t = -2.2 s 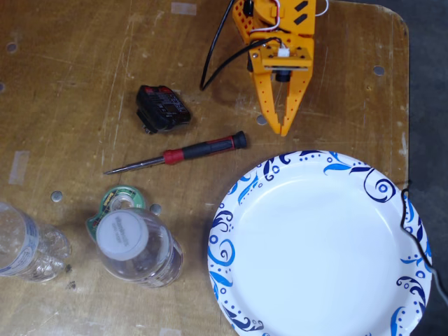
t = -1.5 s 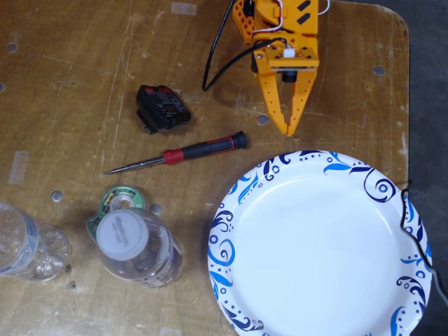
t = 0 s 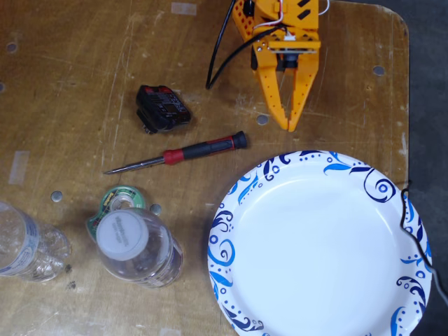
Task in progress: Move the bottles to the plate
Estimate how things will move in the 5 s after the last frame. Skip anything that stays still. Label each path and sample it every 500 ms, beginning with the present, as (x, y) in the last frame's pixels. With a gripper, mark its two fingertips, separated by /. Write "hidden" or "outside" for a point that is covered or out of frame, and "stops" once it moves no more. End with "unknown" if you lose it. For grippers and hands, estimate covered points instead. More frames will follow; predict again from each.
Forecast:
gripper: (287, 131)/(287, 131) (273, 120)/(272, 120) (255, 96)/(255, 96) (227, 62)/(217, 61) (226, 79)/(190, 77) (220, 101)/(183, 99) (216, 151)/(167, 145) (216, 191)/(165, 185) (173, 220)/(120, 206) (157, 253)/(104, 236) (145, 272)/(94, 253)

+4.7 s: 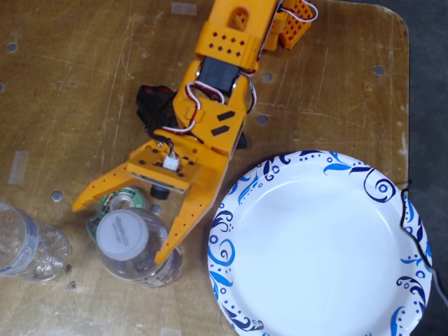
vitaminwater bottle with wide cap: (140, 249) (140, 249) (140, 249) (140, 249) (140, 249) (135, 248) (139, 225) (195, 176) (310, 193) (349, 195) (358, 188)
gripper: (154, 260)/(101, 243) (137, 272)/(87, 252) (118, 265)/(89, 254) (113, 262)/(78, 248) (131, 278)/(92, 263) (125, 276)/(98, 265) (109, 259)/(83, 249) (176, 193)/(144, 188) (332, 206)/(295, 212) (386, 198)/(353, 208) (402, 194)/(370, 206)

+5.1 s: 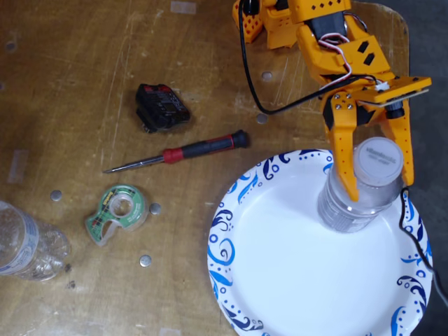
gripper: (407, 192)/(375, 204) (409, 190)/(377, 202) (417, 187)/(385, 200) (425, 184)/(381, 204) (433, 179)/(371, 208) (431, 113)/(366, 152) (272, 112)/(248, 117) (118, 112)/(100, 107) (33, 192)/outside outside outside

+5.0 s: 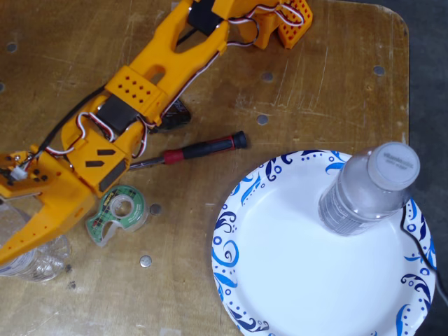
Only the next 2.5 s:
clear water bottle with thin label: (22, 243) (22, 244) (20, 241) (19, 237) (62, 236) (183, 174)
gripper: outside outside outside outside outside (132, 175)/(111, 173)

